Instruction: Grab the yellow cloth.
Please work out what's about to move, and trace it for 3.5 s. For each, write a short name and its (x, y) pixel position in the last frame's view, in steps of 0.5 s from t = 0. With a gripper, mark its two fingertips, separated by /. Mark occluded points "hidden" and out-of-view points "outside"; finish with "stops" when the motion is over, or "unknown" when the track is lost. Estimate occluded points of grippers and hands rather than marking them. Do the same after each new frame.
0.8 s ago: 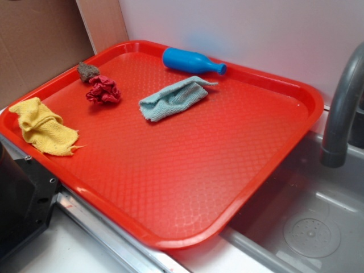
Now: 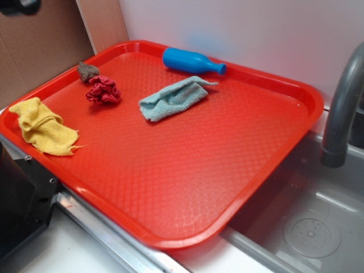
yellow cloth: (44, 128) (44, 128) (44, 128) (45, 129) (47, 132) (53, 123) (64, 107) (72, 94)
robot's right gripper: outside/(31, 13) (7, 68)/(53, 55) (9, 90)/(53, 80) (23, 118)/(65, 110) (35, 128)/(74, 120) (44, 126)/(67, 121) (60, 120)/(75, 118) (93, 85)/(107, 84)

